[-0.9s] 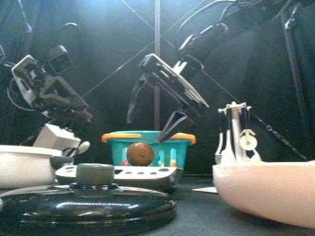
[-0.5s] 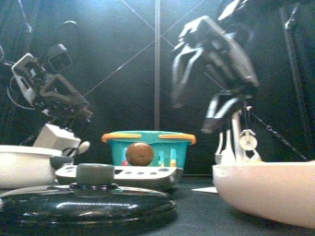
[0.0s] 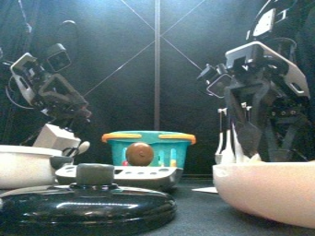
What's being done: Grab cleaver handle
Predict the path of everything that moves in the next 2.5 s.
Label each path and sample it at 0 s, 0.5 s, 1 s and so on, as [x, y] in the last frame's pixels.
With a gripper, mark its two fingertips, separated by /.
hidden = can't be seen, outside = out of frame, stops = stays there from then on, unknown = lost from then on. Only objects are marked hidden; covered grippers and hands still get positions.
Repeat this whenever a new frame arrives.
white-bladed cleaver: [241, 190] [241, 190] [241, 190] [240, 190] [234, 187] [232, 176]
left gripper: [90, 121]/[92, 114] [87, 125]/[90, 121] [89, 121]/[89, 111] stops
right gripper: [249, 158]/[278, 170] [269, 180]/[297, 183] [272, 187]/[287, 188] [275, 189]/[281, 189] [269, 185]/[275, 185] [265, 175]/[271, 175]

